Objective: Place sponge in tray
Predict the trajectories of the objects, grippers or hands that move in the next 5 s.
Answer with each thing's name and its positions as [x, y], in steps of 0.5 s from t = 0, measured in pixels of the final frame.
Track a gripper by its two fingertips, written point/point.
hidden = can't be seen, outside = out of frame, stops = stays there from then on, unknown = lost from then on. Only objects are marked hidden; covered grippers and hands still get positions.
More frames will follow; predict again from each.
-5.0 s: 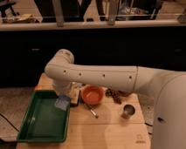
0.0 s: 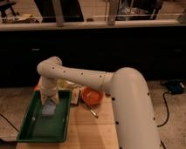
blue sponge: [49, 108] [49, 107] [49, 107] [49, 106] [50, 106] [53, 106] [57, 106] stops
robot's right gripper: [49, 107]/[47, 107] [49, 107]/[47, 107] [50, 107]/[47, 107] [53, 106]/[46, 106] [60, 106]/[40, 104] [62, 105]/[41, 103] [57, 105]/[49, 104] [56, 105]/[51, 104] stops

